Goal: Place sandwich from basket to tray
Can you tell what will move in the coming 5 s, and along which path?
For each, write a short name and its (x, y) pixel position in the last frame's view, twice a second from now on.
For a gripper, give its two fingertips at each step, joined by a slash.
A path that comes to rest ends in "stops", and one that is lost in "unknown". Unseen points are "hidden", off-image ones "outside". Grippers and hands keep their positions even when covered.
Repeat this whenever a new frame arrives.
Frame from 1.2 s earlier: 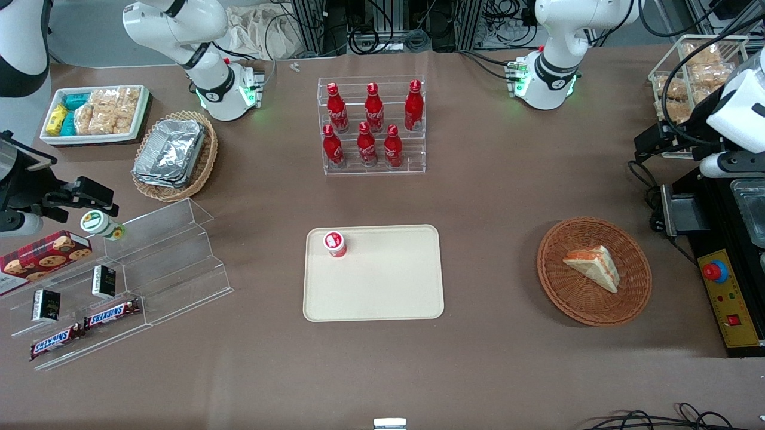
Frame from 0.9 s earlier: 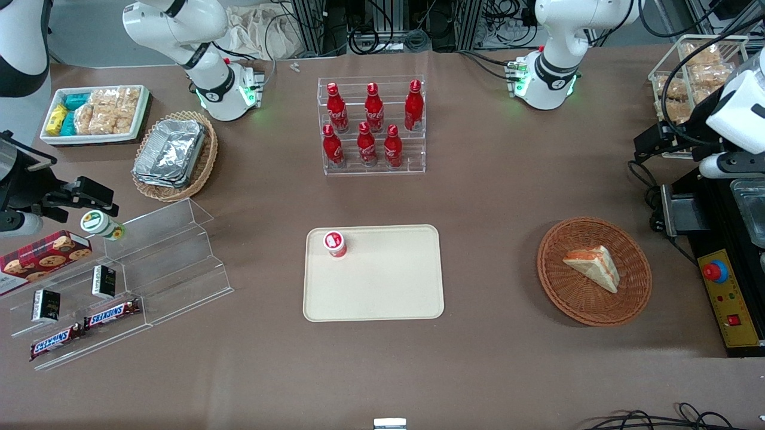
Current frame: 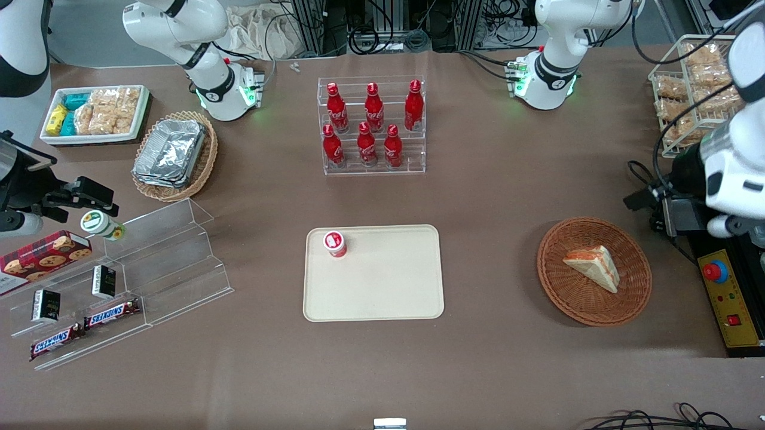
triangular sandwich: (594, 266) (594, 266) (594, 266) (594, 266) (594, 266) (597, 267) (603, 264) (580, 258) (518, 260) (470, 263) (451, 268)
gripper: (629, 207)/(668, 186) (618, 248)/(648, 221) (599, 263)/(620, 234) (591, 264)/(606, 235) (590, 270)/(603, 241) (590, 268)/(598, 252) (611, 265)/(615, 259) (573, 249)/(580, 246) (516, 244)/(523, 242) (452, 250)/(459, 250) (423, 258)/(430, 257)

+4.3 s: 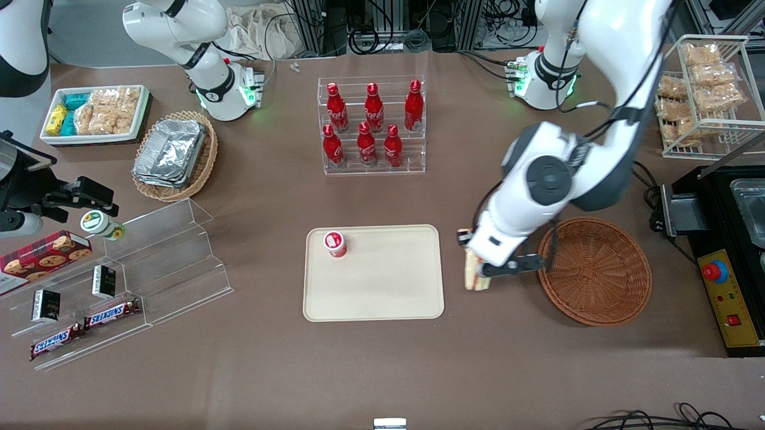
triangular sandwich: (477, 262) (458, 266) (439, 271) (423, 275) stops
gripper: (473, 249)/(480, 248) (431, 256)/(437, 256) (420, 262)/(426, 262) (421, 265)/(428, 264) (409, 270)/(438, 268) (438, 282)/(475, 276) (506, 263)/(547, 256) (588, 228)/(630, 225) (631, 188)/(677, 183) (632, 174)/(679, 169) (626, 173)/(673, 170)

